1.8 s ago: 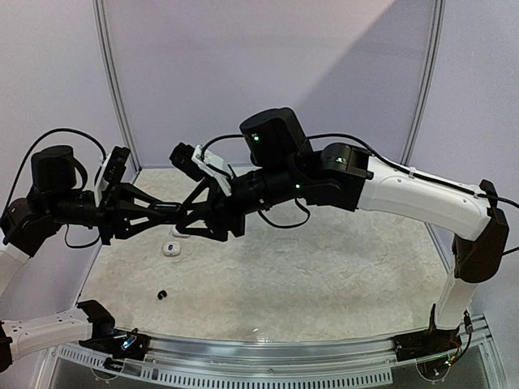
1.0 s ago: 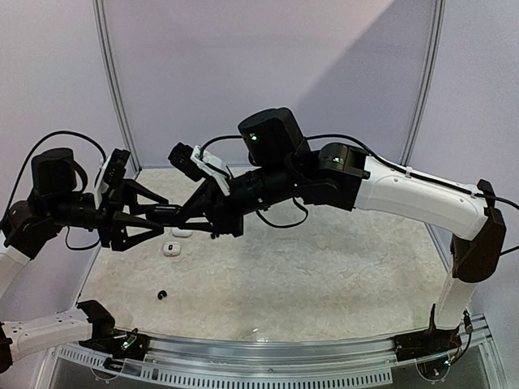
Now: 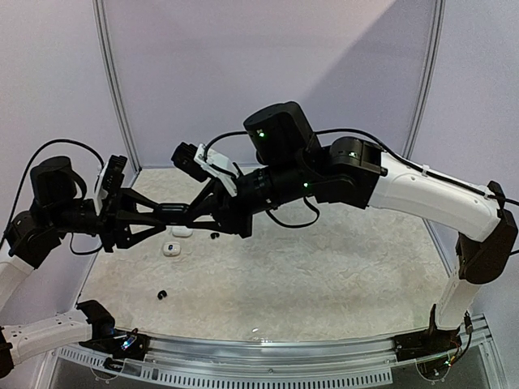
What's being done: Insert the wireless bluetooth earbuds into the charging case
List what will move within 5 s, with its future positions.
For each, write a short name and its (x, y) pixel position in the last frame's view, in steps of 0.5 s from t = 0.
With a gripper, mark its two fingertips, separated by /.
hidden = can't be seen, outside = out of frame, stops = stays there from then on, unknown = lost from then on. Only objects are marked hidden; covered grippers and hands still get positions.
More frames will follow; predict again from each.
black charging case: (172, 213) (171, 211) (170, 209) (170, 207) (174, 207) (170, 205) (168, 208) (167, 213) (167, 218) (168, 224) (170, 226)
robot's left gripper: (168, 212)/(165, 226) (172, 213)/(169, 224) (173, 214)/(171, 225) (173, 211)/(171, 220) (175, 210)/(174, 219) (170, 206)/(169, 216) (167, 208)/(167, 218) (168, 216)/(167, 228) (168, 216)/(167, 227) (168, 223)/(168, 235) (169, 230)/(168, 243)
robot's right gripper: (185, 224)/(188, 215) (187, 224)/(189, 216) (183, 220)/(185, 211) (182, 219)/(185, 210) (181, 228)/(190, 198) (177, 220)/(191, 175) (177, 229)/(191, 184) (171, 219)/(189, 174) (171, 226)/(187, 181) (173, 231)/(190, 190) (175, 219)/(194, 182)

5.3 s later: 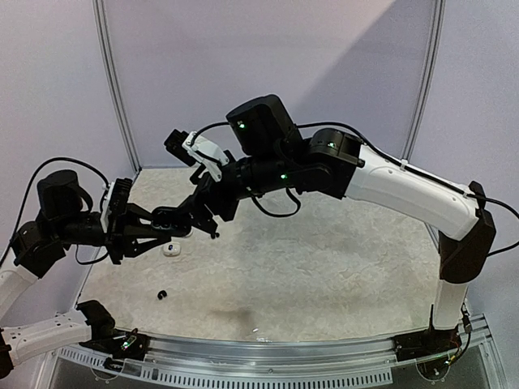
black charging case: (172, 222) (175, 212) (154, 190) (155, 192) (155, 193) (156, 194) (156, 194) (158, 194) stops
black earbud: (215, 236) (215, 236) (215, 236) hidden hidden hidden hidden hidden (289, 278) stops
robot's left gripper: (172, 227)/(171, 237) (176, 219)/(176, 225) (155, 198)/(158, 201) (154, 200)/(158, 202) (155, 202)/(159, 205) (156, 203)/(160, 205) (156, 203)/(160, 206) stops
robot's right gripper: (174, 216)/(194, 180) (170, 194)/(192, 167) (201, 179)/(225, 172) (213, 223)/(233, 220) (206, 235)/(224, 228) (211, 235)/(220, 231) (230, 246)/(237, 242) (278, 268)/(288, 264) (274, 274)/(295, 267) (289, 250)/(304, 245) (296, 291)/(298, 273)

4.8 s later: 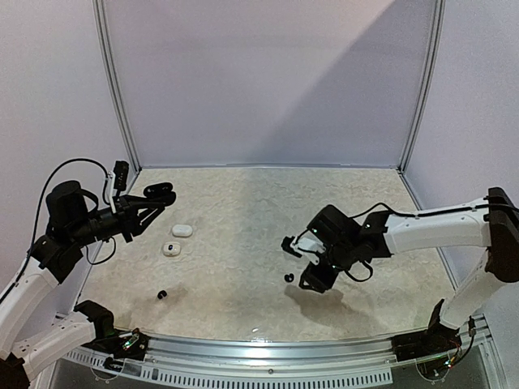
black charging case: (160, 194) (163, 199) (165, 202) (166, 203) (167, 207) (175, 218) (184, 229) stops
black earbud: (289, 278) hidden hidden (288, 276) (280, 263) (235, 241) (186, 220) hidden hidden hidden hidden
robot's left gripper: (159, 202)/(163, 206) (163, 209)/(166, 213) (166, 209)/(168, 214) (166, 210)/(168, 214) (167, 212)/(169, 218) (177, 226)/(176, 235) (184, 234)/(183, 243) stops
robot's right gripper: (300, 286)/(309, 271) (292, 292)/(290, 278) (289, 285)/(287, 276) (287, 275)/(286, 270) (283, 267)/(283, 266) (232, 211)/(232, 210) (191, 221)/(191, 219) (196, 232)/(196, 231) (194, 230)/(194, 229) (194, 234)/(194, 224) (193, 236)/(193, 222)

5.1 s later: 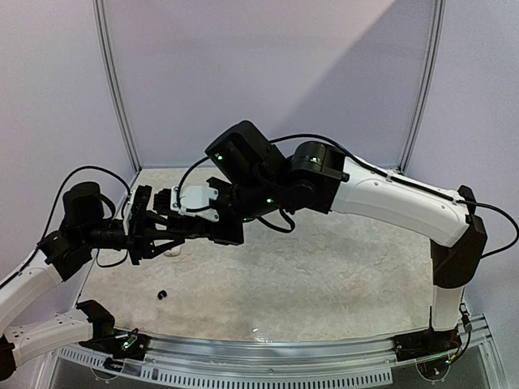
black charging case: (184, 226) (178, 208) (140, 188) (136, 188) (137, 189) (137, 189) (136, 189) (138, 189) (142, 189) stops
robot's left gripper: (184, 230)/(183, 239) (176, 214)/(178, 219) (140, 196)/(145, 197) (137, 196)/(142, 197) (138, 198)/(143, 199) (138, 198)/(143, 199) (137, 198)/(142, 198) (138, 198)/(143, 199) (143, 198)/(148, 199) stops
robot's right gripper: (191, 235)/(191, 219) (193, 208)/(201, 180) (164, 242)/(183, 214) (152, 296)/(166, 268) (157, 298)/(166, 279) (162, 294)/(167, 285) (174, 291)/(177, 284) (213, 279)/(219, 273) (283, 288)/(290, 285) (288, 297)/(301, 291) (281, 281)/(302, 271)

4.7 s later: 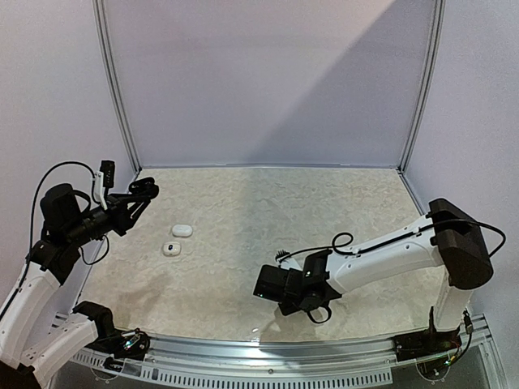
black charging case: (144, 189) (146, 190) (147, 191) (148, 191) (148, 191) (148, 191) (148, 191) (148, 191) (148, 191) (157, 198) (174, 222)
black earbud: hidden hidden (296, 295) (296, 295) (296, 296) (296, 298) (297, 302) (296, 306) (296, 308) (283, 281) (228, 256)
robot's left gripper: (145, 198)/(149, 199) (145, 198)/(150, 199) (148, 199)/(152, 202) (149, 200)/(153, 202) (149, 200)/(153, 202) (149, 200)/(153, 202) (149, 200)/(153, 202) (149, 200)/(153, 203) (149, 200)/(153, 203) (155, 204)/(158, 207) (181, 235)/(180, 243)
robot's right gripper: (285, 297)/(305, 289) (288, 265)/(303, 256) (295, 287)/(301, 279) (295, 291)/(300, 285) (295, 294)/(299, 289) (295, 296)/(297, 293) (297, 298)/(297, 297) (295, 303)/(297, 301) (294, 307)/(295, 306) (288, 290)/(289, 289) (230, 225)/(231, 223)

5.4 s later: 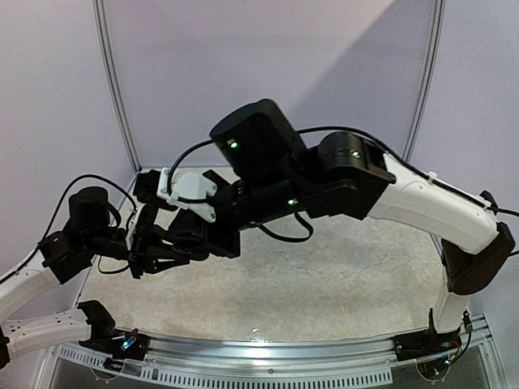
black charging case: (191, 248) (191, 249) (191, 249) (191, 249) (191, 249) (192, 248) (193, 247) (194, 247) (193, 243) (178, 227) (155, 220)
robot's left gripper: (190, 250)/(189, 260) (192, 255)/(190, 265) (192, 253)/(190, 264) (192, 253)/(190, 264) (192, 252)/(190, 263) (192, 250)/(191, 261) (192, 248)/(192, 257) (190, 249)/(190, 260) (191, 242)/(192, 251) (167, 219)/(170, 220) (151, 220)/(155, 216)
robot's right gripper: (172, 233)/(172, 231) (177, 245)/(177, 243) (183, 248)/(183, 246) (182, 251)/(182, 249) (183, 251)/(183, 245) (182, 254)/(183, 242) (183, 236)/(186, 221) (189, 217)/(197, 203) (204, 229)/(213, 215) (294, 216)/(319, 208) (317, 228)/(352, 225)

